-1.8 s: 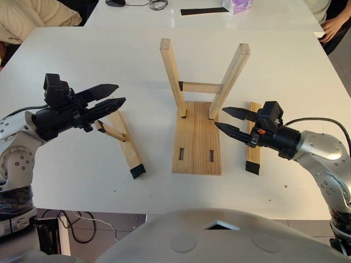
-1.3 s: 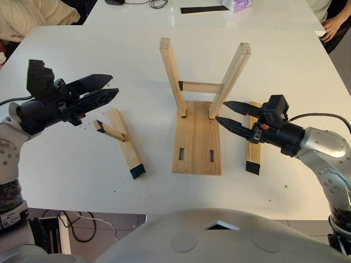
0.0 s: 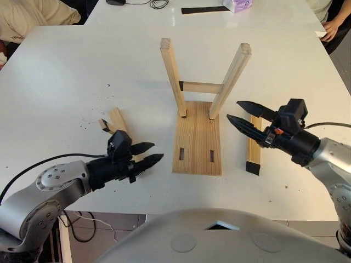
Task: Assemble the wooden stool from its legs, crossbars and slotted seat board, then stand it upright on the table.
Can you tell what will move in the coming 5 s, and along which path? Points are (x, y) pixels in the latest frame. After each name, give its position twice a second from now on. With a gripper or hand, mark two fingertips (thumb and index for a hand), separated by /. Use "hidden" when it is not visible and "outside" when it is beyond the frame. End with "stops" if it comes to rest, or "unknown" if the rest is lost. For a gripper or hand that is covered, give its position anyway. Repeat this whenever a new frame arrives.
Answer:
wooden leg with attached crossbar: (124, 142) (120, 140) (116, 138) (112, 136) hidden hidden (245, 31) (255, 46) (257, 67) (263, 101) (236, 128)
left gripper: (164, 155)/(155, 144) (149, 152)/(137, 145) (133, 149)/(120, 146) (118, 146)/(103, 147) outside outside (214, 89)/(197, 58) (218, 105)/(203, 75) (201, 115)/(190, 89) (157, 128)/(149, 112) (158, 126)/(149, 110)
right gripper: (227, 115)/(236, 102) (224, 117)/(235, 104) (222, 118)/(233, 106) (220, 119)/(231, 107) (247, 77)/(258, 66) (275, 46)/(273, 35) (279, 43)/(258, 25) (255, 61)/(238, 29) (245, 87)/(239, 59) (238, 122)/(239, 100) (222, 144)/(224, 123)
human hand on the right: (322, 25)/(321, 40) (320, 28)/(319, 42) (318, 31)/(317, 44) (316, 34)/(315, 46) (319, 28)/(318, 41) (322, 24)/(319, 38) (324, 23)/(320, 38) outside outside (322, 25)/(321, 39) (321, 25)/(320, 39)

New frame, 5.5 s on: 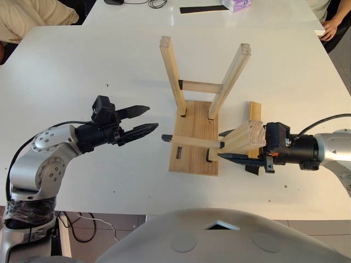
wooden seat board with two joined legs: (198, 112) (203, 118) (204, 107) (205, 96) (206, 86) (204, 85) stops
wooden leg with attached crossbar: (231, 141) (240, 146) (237, 132) (235, 118) (234, 108) stops
wooden leg with slot: (253, 138) (253, 138) (253, 138) (253, 138) (254, 139) (255, 139) (254, 138) (260, 134) (268, 129) (264, 115) (241, 87)
left gripper: (159, 124)/(150, 108) (160, 127)/(151, 110) (161, 123)/(152, 107) (161, 120)/(153, 104) (164, 117)/(155, 102) (159, 119)/(149, 105) (150, 124)/(139, 110) (145, 110)/(132, 98) (140, 92)/(125, 81) (148, 80)/(132, 65) (176, 76)/(158, 49)
right gripper: (217, 155)/(218, 135) (227, 162)/(226, 142) (226, 146)/(226, 129) (225, 131)/(225, 115) (228, 131)/(229, 116) (242, 134)/(251, 117) (247, 136)/(270, 129) (254, 136)/(276, 134) (261, 137)/(280, 137) (261, 134)/(277, 128) (253, 125)/(264, 104)

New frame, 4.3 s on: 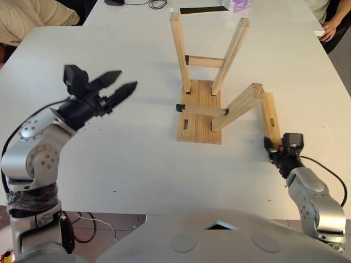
wooden leg with slot: (273, 126) (250, 98) (228, 70) (207, 53) (186, 51) (203, 46) (198, 44) (174, 59) (145, 67) (117, 89) (136, 110)
left gripper: (137, 82)/(122, 71) (165, 78)/(148, 55) (192, 74)/(174, 40) (208, 69)/(195, 28) (210, 65)/(206, 28) (209, 52)/(189, 25) (212, 53)/(210, 18) (206, 64)/(206, 38) (173, 75)/(176, 48) (136, 97)/(139, 71) (153, 120)/(149, 102)
right gripper: (265, 137)/(282, 138) (256, 128)/(269, 114) (247, 120)/(257, 90) (231, 115)/(242, 78) (214, 113)/(228, 82) (218, 104)/(231, 71) (217, 104)/(230, 73) (216, 120)/(226, 90) (225, 122)/(231, 89) (258, 109)/(260, 78) (284, 96)/(289, 67)

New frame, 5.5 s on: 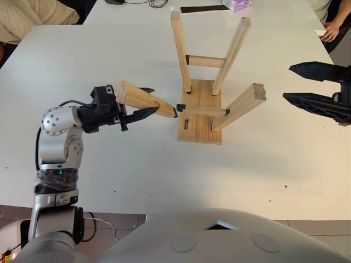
wooden seat board with two joined legs: (203, 85) (204, 86) (204, 88) (205, 88) (200, 89) (197, 89) (199, 89) (203, 87) (205, 84) (205, 82) (206, 79)
wooden leg with attached crossbar: (231, 107) (234, 107) (239, 109) (240, 110) (234, 110) (230, 110) (232, 110) (238, 107) (239, 105) (239, 102) (239, 98)
wooden leg with slot: (146, 101) (156, 109) (159, 110) (161, 107) (162, 107) (160, 107) (166, 107) (175, 105) (176, 103) (178, 100) (179, 99)
left gripper: (160, 107)/(155, 90) (169, 116)/(165, 99) (171, 118)/(169, 101) (173, 115)/(172, 99) (173, 115)/(174, 100) (172, 116)/(173, 101) (178, 117)/(178, 101) (185, 115)/(186, 100) (187, 113)/(187, 98) (188, 111)/(188, 96) (190, 108)/(190, 94)
right gripper: (282, 95)/(289, 68) (275, 98)/(281, 74) (270, 101)/(276, 76) (267, 104)/(273, 79) (266, 107)/(272, 82) (264, 108)/(271, 83) (254, 109)/(261, 82) (249, 80)/(260, 52) (272, 24)/(291, 5) (258, 23)/(282, 15) (218, 4)/(250, 2)

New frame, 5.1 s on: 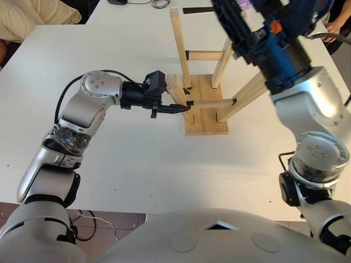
wooden seat board with two joined legs: (206, 78) (206, 78) (204, 78) (201, 77) (196, 76) (191, 74) (186, 77) (188, 84) (188, 84) (188, 84) (188, 87)
wooden leg with attached crossbar: (239, 98) (239, 97) (238, 95) (234, 94) (228, 94) (222, 90) (223, 90) (233, 96) (233, 96) (233, 96) (239, 93)
wooden leg with slot: (180, 99) (180, 98) (180, 98) (176, 98) (172, 95) (167, 92) (168, 98) (177, 109) (177, 109) (178, 109) (190, 112)
left gripper: (191, 108)/(190, 93) (191, 108)/(191, 93) (191, 108)/(190, 93) (187, 107)/(187, 92) (182, 105)/(181, 91) (177, 102)/(176, 88) (178, 112)/(175, 94) (189, 140)/(184, 117) (195, 159)/(192, 138) (183, 140)/(179, 121) (181, 121)/(175, 105)
right gripper: (210, 0)/(244, 0) (187, 54)/(208, 45) (190, 68)/(209, 60) outside (293, 58)/(329, 53) (282, 61)/(304, 50) (229, 56)/(249, 41) (244, 69)/(268, 60) (246, 154)/(257, 134) (231, 159)/(241, 139) (227, 155)/(238, 137)

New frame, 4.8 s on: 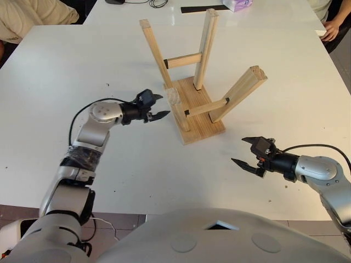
wooden seat board with two joined legs: (189, 84) (186, 92) (184, 97) (183, 99) (183, 99) (183, 99) (179, 107) (179, 117) (184, 124) (187, 127) (188, 127)
wooden leg with attached crossbar: (234, 96) (246, 88) (251, 85) (252, 85) (251, 85) (251, 84) (246, 86) (241, 86) (239, 92) (242, 113) (243, 117)
wooden leg with slot: (178, 109) (208, 117) (224, 122) (227, 123) (227, 123) (227, 123) (237, 128) (251, 121) (255, 106) (248, 111) (246, 112)
left gripper: (171, 111)/(163, 97) (197, 135)/(192, 118) (180, 129)/(173, 114) (144, 111)/(135, 100) (151, 123)/(143, 112) (150, 118)/(142, 109) (149, 120)/(142, 110) (156, 144)/(151, 132) (152, 150)/(146, 138) (142, 138)/(135, 126) (146, 149)/(141, 135)
right gripper: (231, 158)/(241, 139) (221, 151)/(234, 135) (227, 143)/(242, 130) (238, 138)/(255, 125) (235, 142)/(251, 128) (233, 144)/(247, 129) (234, 145)/(247, 135) (242, 147)/(255, 137) (253, 154)/(266, 134) (254, 164)/(265, 142) (247, 184)/(253, 160)

